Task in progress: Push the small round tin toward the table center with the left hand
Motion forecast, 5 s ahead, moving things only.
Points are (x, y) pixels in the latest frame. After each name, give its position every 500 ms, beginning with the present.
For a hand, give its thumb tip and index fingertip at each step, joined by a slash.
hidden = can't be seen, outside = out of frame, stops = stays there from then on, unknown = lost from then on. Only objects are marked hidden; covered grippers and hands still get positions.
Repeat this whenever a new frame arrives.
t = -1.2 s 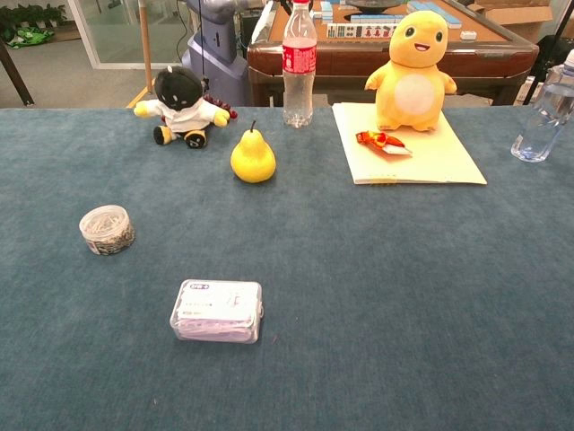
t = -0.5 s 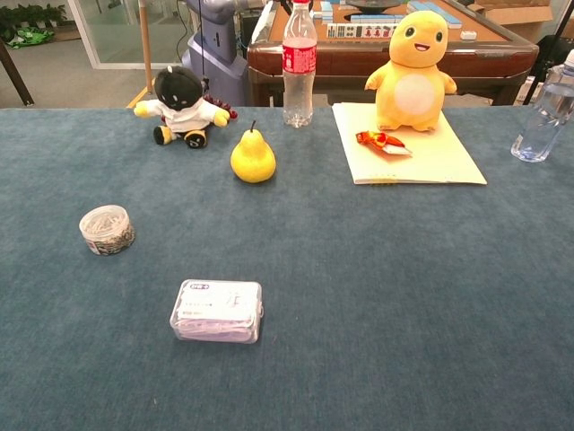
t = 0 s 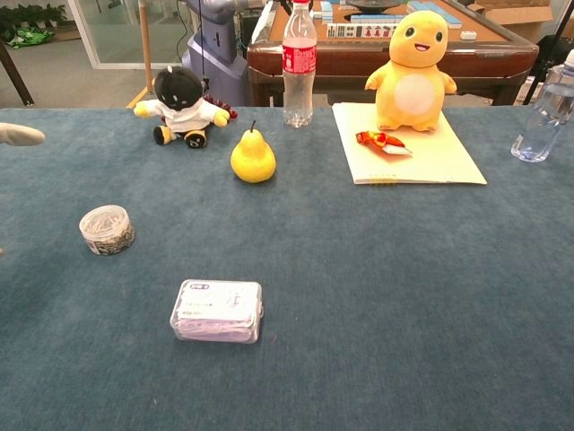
small round clear tin of paper clips: (108, 230) (108, 230) (108, 230) (110, 227) (126, 220) (137, 216) (141, 215) (143, 214) (164, 217) (206, 225) (231, 225)
left robot hand: (2, 251)/(42, 137) (42, 238)/(74, 128) (70, 237)/(102, 136) (84, 232)/(115, 138) (102, 223)/(133, 129) (106, 217)/(138, 125) (97, 215)/(129, 126) (122, 199)/(152, 114) (144, 202)/(173, 123) (181, 219)/(214, 133) (184, 228)/(220, 130)

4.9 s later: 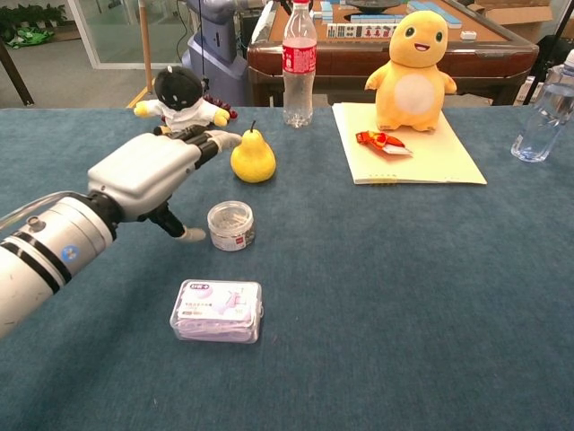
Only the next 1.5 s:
left robot hand: (204, 234)/(240, 140) (125, 208)/(157, 101) outside outside

